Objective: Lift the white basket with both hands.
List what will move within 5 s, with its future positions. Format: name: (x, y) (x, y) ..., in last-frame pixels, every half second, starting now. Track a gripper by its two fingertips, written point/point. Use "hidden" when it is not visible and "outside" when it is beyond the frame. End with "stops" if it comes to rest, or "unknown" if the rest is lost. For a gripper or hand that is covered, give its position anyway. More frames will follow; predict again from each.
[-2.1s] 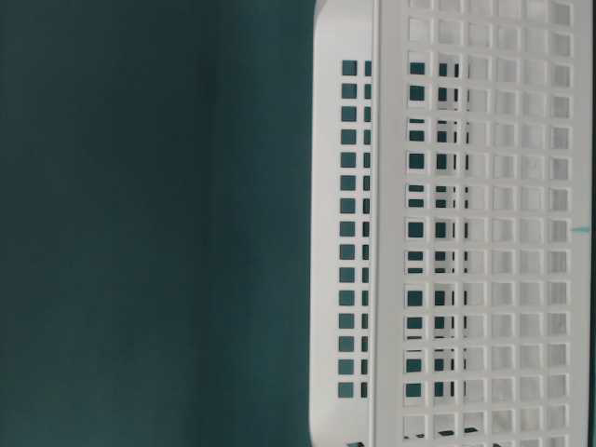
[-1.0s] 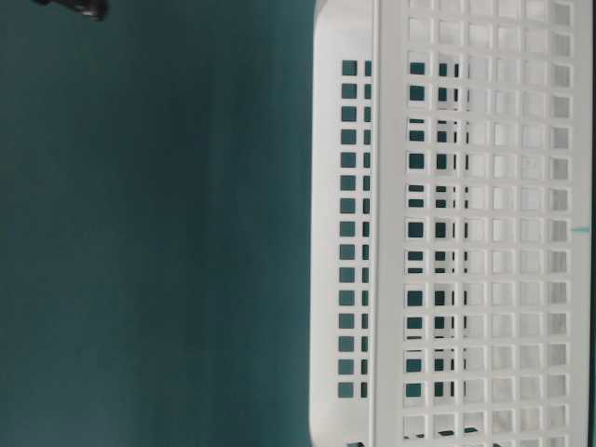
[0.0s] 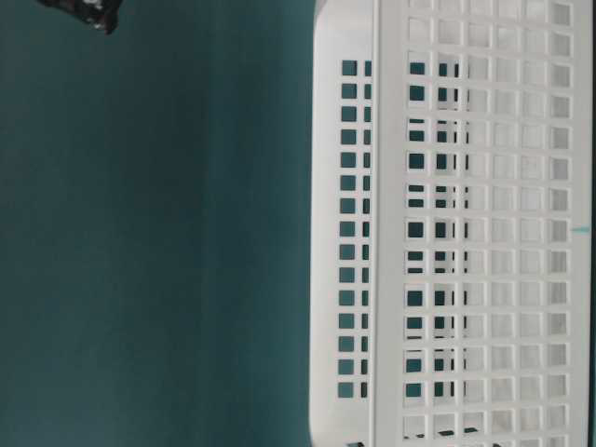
white plastic basket: (454, 223) (454, 223) (454, 223) (454, 223) (454, 223) (454, 224) (381, 223) (250, 222) (54, 225) hidden hidden
left gripper: outside outside (394, 406)/(394, 415) (453, 396)/(453, 403) (460, 428)/(447, 445) (462, 428)/(449, 445) (395, 431)/(382, 445) (276, 436)/(262, 445) outside outside outside
right gripper: outside (304, 5)/(304, 0) (392, 30)/(392, 24) (457, 43)/(457, 38) (459, 23)/(458, 6) (459, 25)/(459, 8) (393, 17)/(389, 3) (276, 10)/(269, 0) (86, 6)/(79, 0) outside outside

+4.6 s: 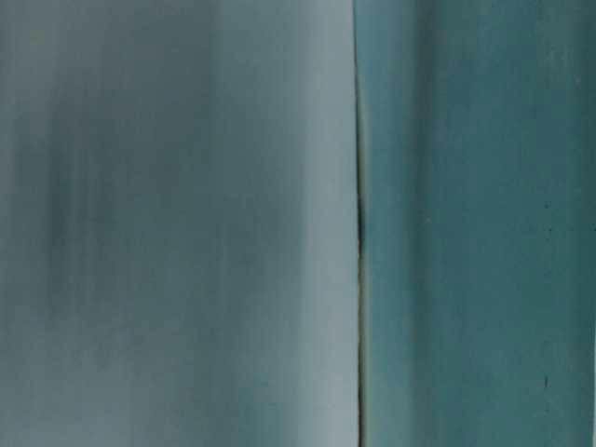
white plastic basket: hidden hidden hidden hidden (79, 216) (248, 219) (384, 223) (450, 223) (455, 224) (458, 230) (455, 230)
left gripper: outside outside outside outside (88, 426)/(79, 442) (247, 430)/(237, 445) (384, 437)/(372, 445) (447, 435)/(435, 445) (454, 432)/(442, 442) (446, 408)/(438, 421) (440, 402)/(439, 407)
right gripper: outside outside outside outside outside (250, 1)/(241, 0) (374, 7)/(368, 0) (461, 11)/(454, 0) (465, 17)/(468, 4) (466, 26)/(468, 13) (434, 76)/(434, 71)

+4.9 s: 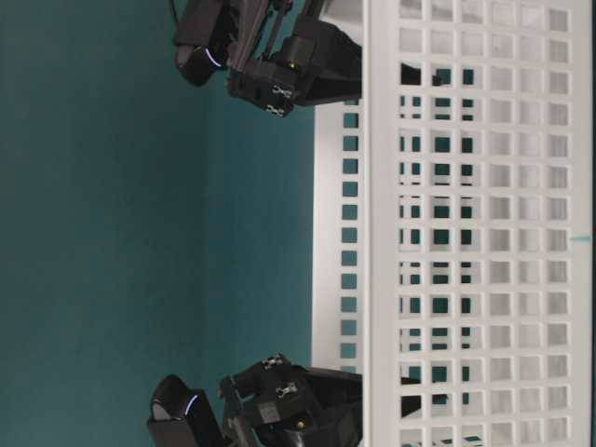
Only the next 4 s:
left gripper: (448, 397)/(447, 401) (411, 421)/(411, 429) outside outside outside outside outside outside outside
right gripper: (442, 83)/(442, 78) (403, 52)/(403, 46) (285, 35)/(285, 29) (124, 7)/(124, 1) outside outside outside outside outside

